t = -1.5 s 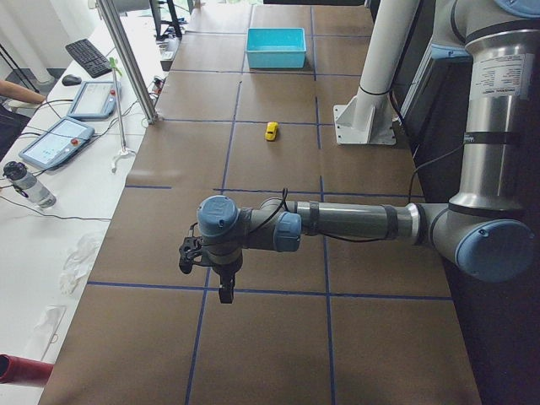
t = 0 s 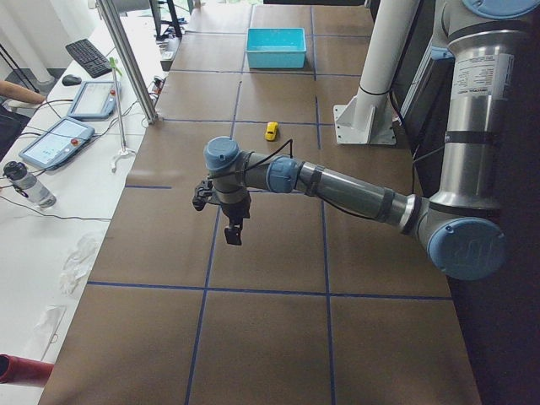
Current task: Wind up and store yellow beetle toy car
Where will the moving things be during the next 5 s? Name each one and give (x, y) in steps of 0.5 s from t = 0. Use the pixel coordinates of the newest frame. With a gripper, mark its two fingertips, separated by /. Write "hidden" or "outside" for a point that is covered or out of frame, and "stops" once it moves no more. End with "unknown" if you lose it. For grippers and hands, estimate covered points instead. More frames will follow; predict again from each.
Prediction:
robot's left gripper: (239, 244)/(247, 219) (233, 217)/(250, 197) (232, 182)/(253, 169) (237, 154)/(260, 146) (247, 142)/(271, 141) (251, 130)/(273, 131) (256, 127)/(277, 128) stops

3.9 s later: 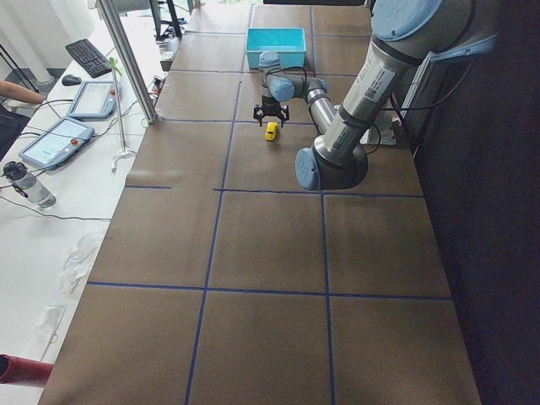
yellow beetle toy car: (271, 131) (271, 131) (271, 131) (271, 131) (271, 131) (271, 131) (270, 130) (268, 129) (265, 125) stops
robot's left gripper: (262, 126)/(282, 127) (261, 128)/(280, 129) (260, 128)/(279, 129) (262, 129)/(280, 130) (263, 129)/(281, 129) (264, 128)/(281, 129) (266, 129)/(279, 129) (266, 128)/(274, 128) (261, 123)/(270, 124) stops

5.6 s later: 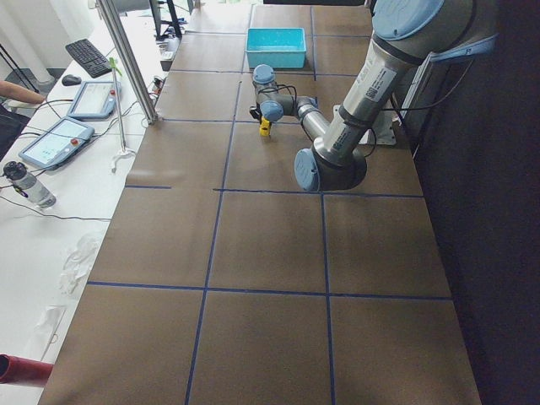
yellow beetle toy car: (265, 126) (264, 131) (261, 141) (259, 149) hidden hidden (280, 74) stops
robot's left gripper: (262, 123)/(270, 124) (261, 128)/(269, 129) (258, 137)/(267, 138) (254, 147)/(267, 148) (251, 147)/(271, 149) (248, 146)/(268, 147) (242, 147)/(263, 145) (236, 162)/(258, 155) (217, 194)/(236, 178) (216, 246)/(230, 221) (231, 296)/(240, 266)

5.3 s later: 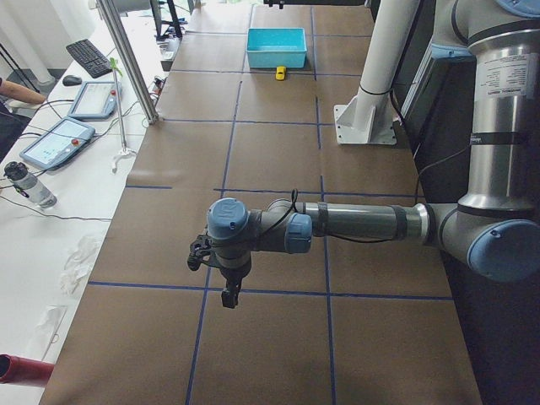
robot's right gripper: (280, 8)/(271, 6) (287, 21)/(272, 19) (292, 35)/(275, 35) (286, 50)/(269, 51) (286, 58)/(270, 58) (285, 64)/(270, 64) (290, 67)/(274, 68) (290, 67)/(274, 69) (290, 69)/(275, 70) (287, 71)/(278, 72) (287, 65)/(278, 66)

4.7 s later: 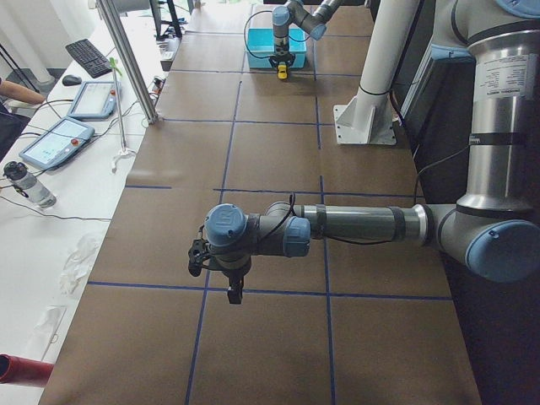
yellow beetle toy car: (282, 72) (281, 58) (281, 47) (282, 42) (282, 39) (281, 42) (279, 45) (280, 48) stops
robot's right gripper: (286, 70)/(278, 71) (286, 58)/(277, 58) (285, 44)/(277, 45) (287, 35)/(279, 36) (286, 38)/(278, 39) (284, 43)/(276, 44) (283, 46)/(276, 47) (284, 47)/(276, 48) (286, 46)/(275, 48) (285, 40)/(269, 41) (279, 25)/(264, 24)

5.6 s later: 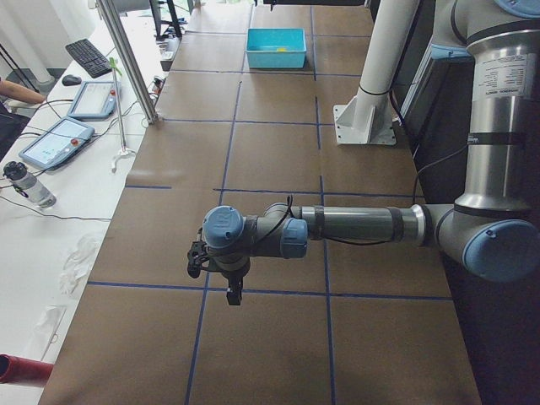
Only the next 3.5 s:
robot's right gripper: (271, 9)/(256, 4) (266, 3)/outside outside outside outside outside outside outside

